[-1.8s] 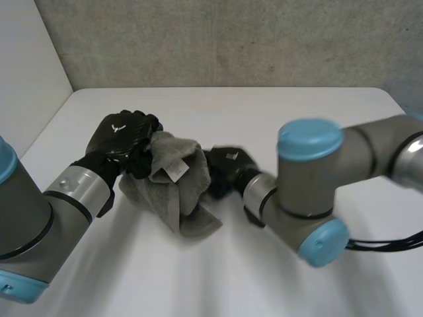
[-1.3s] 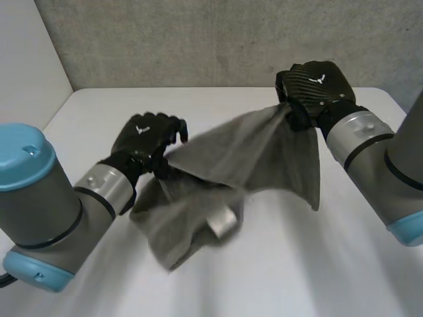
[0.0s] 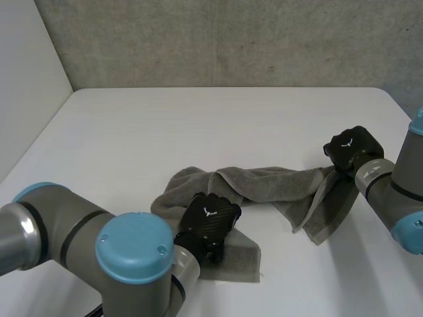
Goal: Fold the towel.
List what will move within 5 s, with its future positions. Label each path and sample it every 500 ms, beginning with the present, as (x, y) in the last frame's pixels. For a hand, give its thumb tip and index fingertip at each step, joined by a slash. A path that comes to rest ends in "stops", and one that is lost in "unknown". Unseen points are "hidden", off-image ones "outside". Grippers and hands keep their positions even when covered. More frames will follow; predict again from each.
gray towel: (246, 210) (247, 210) (248, 211) (249, 211) (246, 203) (205, 86) (228, 137) (234, 163) stops
left hand: (217, 259)/(232, 228) (219, 261)/(237, 229) (222, 262)/(242, 231) (225, 264)/(247, 232) (177, 198)/(191, 170) (118, 26)/(126, 10) (134, 124)/(146, 100) (138, 183)/(158, 146) (138, 188)/(160, 149) (139, 207)/(155, 178) (136, 204)/(151, 177)
right hand: (342, 174)/(329, 156) (339, 176)/(326, 158) (336, 178)/(323, 160) (334, 180)/(319, 162) (342, 178)/(329, 162) (337, 15)/(325, 1) (313, 146)/(305, 121) (339, 190)/(314, 145) (324, 208)/(289, 161) (301, 235)/(280, 201) (299, 226)/(279, 196)

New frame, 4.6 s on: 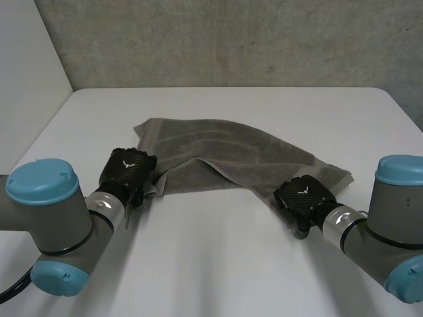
gray towel: (233, 164) (233, 164) (227, 160) (225, 158) (232, 155) (231, 153) (220, 124) (211, 144) (206, 137) (210, 115) (217, 149)
left hand: (137, 205)/(153, 177) (136, 203)/(150, 177) (137, 203)/(150, 179) (131, 201)/(144, 176) (116, 173)/(127, 147) (127, 133)/(135, 112) (116, 118)/(123, 96) (94, 118)/(104, 93) (82, 88)/(91, 62) (92, 86)/(99, 64) (103, 166)/(114, 143)
right hand: (301, 236)/(278, 201) (298, 223)/(279, 195) (327, 192)/(315, 167) (352, 165)/(344, 144) (372, 142)/(360, 121) (338, 123)/(326, 105) (325, 110)/(310, 86) (349, 115)/(332, 94) (366, 81)/(351, 62) (359, 68)/(347, 49) (357, 144)/(343, 125)

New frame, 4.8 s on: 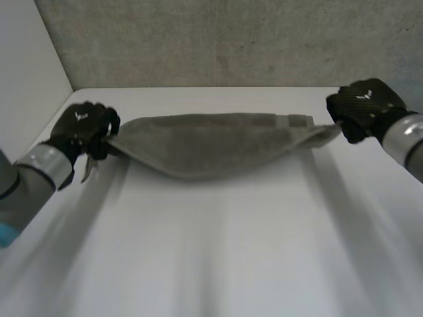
gray towel: (215, 142) (219, 160) (224, 179) (219, 187) (217, 190) (217, 190) (217, 190) (218, 189) (224, 182) (231, 174) (231, 168)
left hand: (102, 155)/(114, 134) (103, 183)/(115, 157) (104, 211)/(117, 179) (97, 214)/(111, 180) (96, 218)/(111, 185) (98, 222)/(114, 189) (98, 222)/(114, 189) (97, 221)/(114, 187) (92, 215)/(110, 182) (80, 207)/(96, 181) (62, 186)/(79, 159)
right hand: (350, 139)/(336, 120) (368, 151)/(354, 133) (386, 164)/(372, 145) (385, 172)/(372, 147) (349, 180)/(335, 152) (325, 188)/(310, 161) (322, 192)/(310, 170) (333, 184)/(322, 176) (374, 169)/(357, 156) (407, 163)/(391, 146) (410, 143)/(396, 129)

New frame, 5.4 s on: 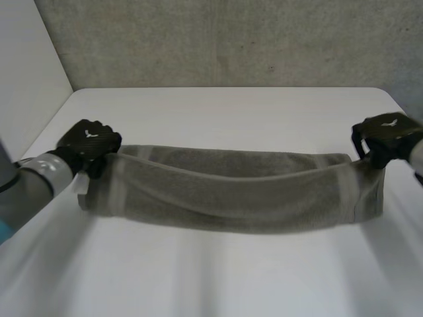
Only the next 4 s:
gray towel: (231, 190) (238, 169) (238, 176) (238, 178) (238, 178) (264, 178) (286, 184) (273, 185) (260, 185)
left hand: (97, 174)/(112, 152) (120, 153)/(131, 132) (125, 162)/(144, 114) (124, 184)/(144, 125) (122, 209)/(139, 143) (120, 206)/(137, 139) (116, 179)/(132, 107) (140, 187)/(159, 115) (164, 194)/(186, 123)
right hand: (375, 165)/(362, 156) (352, 137)/(344, 119) (352, 151)/(341, 106) (355, 179)/(343, 137) (360, 210)/(346, 178) (410, 182)/(399, 162) (337, 122)/(325, 99) (333, 169)/(319, 140) (330, 217)/(314, 180)

